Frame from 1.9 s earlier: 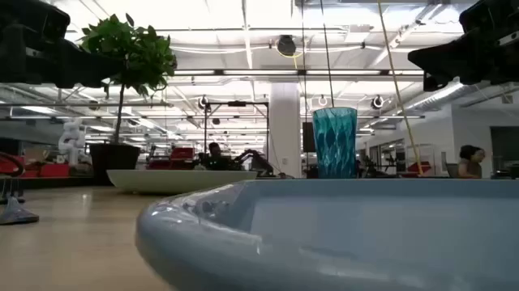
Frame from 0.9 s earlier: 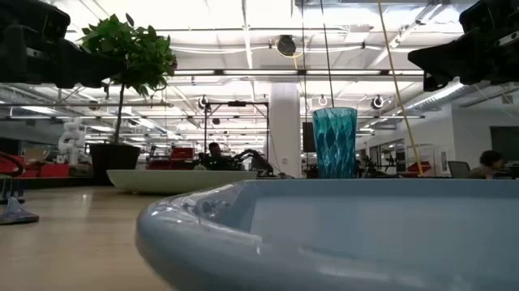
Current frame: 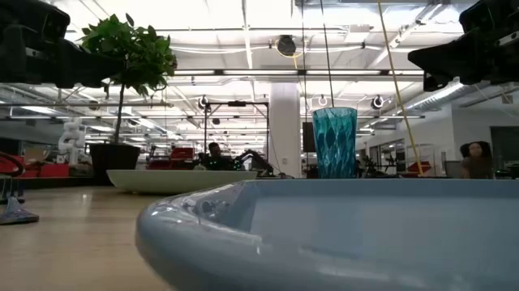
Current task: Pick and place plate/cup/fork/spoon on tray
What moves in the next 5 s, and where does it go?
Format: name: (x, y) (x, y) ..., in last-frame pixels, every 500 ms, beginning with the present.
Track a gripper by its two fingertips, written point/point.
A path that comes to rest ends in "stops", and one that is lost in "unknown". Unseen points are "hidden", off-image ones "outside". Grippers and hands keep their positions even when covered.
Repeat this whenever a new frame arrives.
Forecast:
robot's left gripper: (126, 66)/(124, 65) (126, 66)/(124, 65) (127, 67)/(125, 66) (127, 64)/(125, 62) (126, 42)/(123, 39) outside outside (250, 9)/(249, 9) (292, 57)/(291, 57) (315, 80)/(314, 83) (329, 104)/(326, 111)
robot's right gripper: (411, 73)/(411, 73) (411, 73)/(411, 73) (411, 73)/(411, 73) (411, 73)/(411, 73) (411, 73)/(411, 73) (411, 74)/(411, 74) (411, 86)/(411, 86) (409, 104)/(409, 104) (406, 105)/(406, 105) (399, 114)/(399, 114) (400, 112)/(400, 112)

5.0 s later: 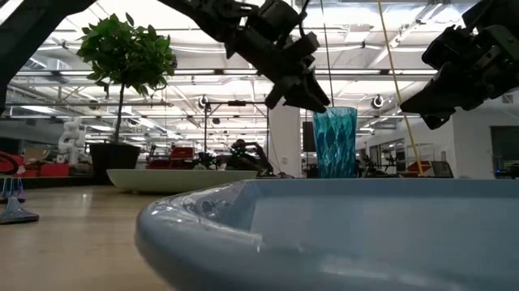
blue faceted cup: (335, 147) (335, 147) (326, 120) (316, 93) (308, 55) (307, 57) (299, 95) (296, 117) (298, 121) (290, 116) (283, 111)
robot's left gripper: (329, 104)/(326, 111) (327, 108)/(321, 116) (322, 115)/(322, 115) (308, 66)/(308, 66) outside outside (260, 31)/(260, 31) (266, 58)/(261, 58) (271, 63)/(265, 64) (269, 61)/(267, 61) (251, 55)/(246, 55)
robot's right gripper: (400, 112)/(400, 112) (401, 112)/(401, 112) (400, 112)/(400, 112) (400, 112)/(400, 112) (396, 117)/(396, 117) (397, 127)/(397, 127) (388, 96)/(388, 96) (383, 87)/(383, 87) (382, 79)/(382, 79) stops

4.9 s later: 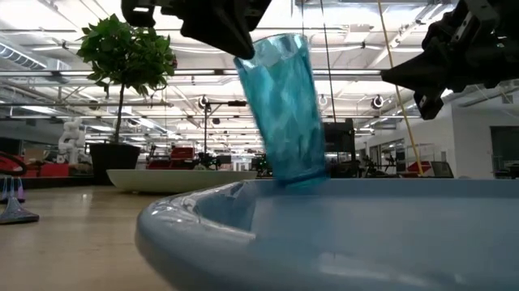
pale green plate: (182, 181) (182, 181) (182, 181) (182, 181) (182, 181) (182, 181) (186, 172) (223, 111) (259, 49) (259, 54) (259, 58)
robot's left gripper: (251, 55)/(248, 55) (255, 48)/(249, 48) (252, 25)/(248, 24) (179, 56)/(175, 53) (167, 145)/(152, 147) (154, 174)/(145, 177) (156, 172)/(156, 173) (214, 86)/(214, 87) (233, 51)/(233, 51) (230, 56)/(230, 56) (228, 57)/(227, 57)
robot's right gripper: (382, 80)/(382, 80) (382, 80)/(382, 80) (383, 79)/(383, 79) (383, 55)/(383, 55) (374, 51)/(374, 51) (365, 56)/(365, 56) (340, 18)/(340, 18) outside (285, 8)/(285, 11) (287, 45)/(286, 42) (282, 60)/(282, 59)

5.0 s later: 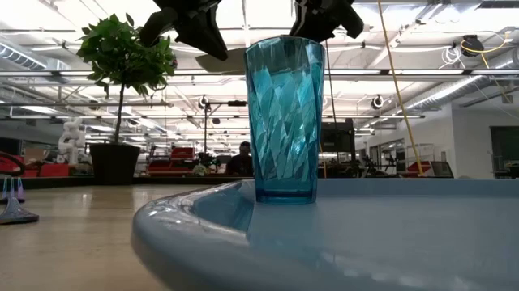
pale green plate: (259, 58) (301, 45) (343, 31) (385, 18) (416, 51) (446, 85) (455, 103) (450, 109) (453, 161) (454, 192) (454, 192)
robot's left gripper: (228, 57)/(227, 57) (240, 38)/(238, 43) outside outside outside outside outside outside (72, 38)/(29, 17) (14, 129)/outside (25, 192)/outside
robot's right gripper: (282, 60)/(282, 59) (289, 49)/(289, 49) (334, 17)/(334, 17) outside outside outside outside outside outside outside outside

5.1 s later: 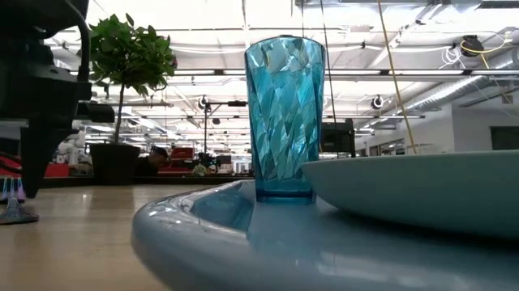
iridescent metal fork: (15, 205) (8, 190) (82, 87) (147, 38) (191, 47) (217, 46) (222, 45) (224, 46) (225, 46) (225, 46) (229, 42)
robot's left gripper: (27, 198)/outside (13, 207)/outside (46, 114)/(44, 114) (135, 47)/(134, 47) (176, 65)/(176, 65) (192, 67)/(191, 67) (195, 67)/(195, 67) (196, 69)/(196, 69) (196, 69)/(196, 69) (197, 69)/(196, 69) (199, 62)/(194, 64)
robot's right gripper: outside outside outside outside outside (240, 35)/(248, 35) (243, 53)/(247, 51) (237, 44)/(241, 43) (238, 47)/(243, 45) (239, 46)/(241, 46) (245, 31)/(248, 31)

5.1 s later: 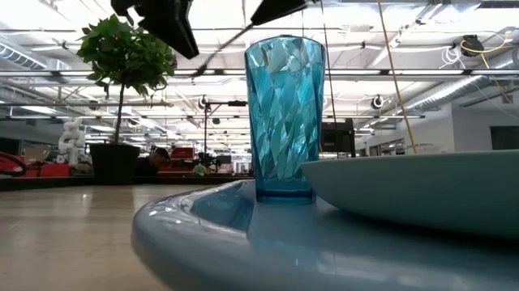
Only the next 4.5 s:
iridescent metal fork: (230, 41) (272, 31) (395, 54) hidden hidden hidden hidden hidden hidden hidden
robot's left gripper: (198, 56)/(194, 59) (181, 18)/(177, 16) (179, 9)/(174, 5) (179, 9)/(175, 5) (180, 8)/(176, 3) (181, 7)/(177, 3) (181, 7)/(178, 2) (181, 7)/(179, 1) (189, 12)/(188, 6) (214, 38)/(216, 36)
robot's right gripper: (251, 29)/(254, 30) (303, 6)/(304, 8) outside/(437, 1) outside outside outside outside outside outside (417, 85)/(422, 87)

